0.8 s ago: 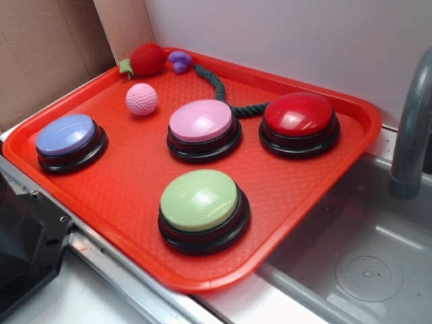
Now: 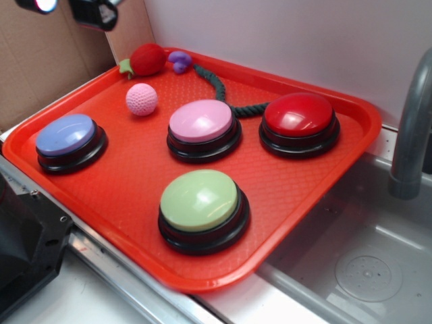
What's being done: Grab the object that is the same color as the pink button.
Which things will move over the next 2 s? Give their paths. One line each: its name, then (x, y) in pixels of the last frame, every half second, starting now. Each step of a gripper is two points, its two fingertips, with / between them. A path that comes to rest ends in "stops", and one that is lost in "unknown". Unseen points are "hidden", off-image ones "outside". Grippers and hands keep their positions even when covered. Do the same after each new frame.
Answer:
pink dimpled ball: (142, 99) (142, 99) (136, 102) (134, 90) (115, 38)
robot's right gripper: (62, 14)/(111, 27) (132, 68)/(171, 79) (127, 102)/(162, 111) (125, 112)/(151, 118) (109, 39)/(135, 43)

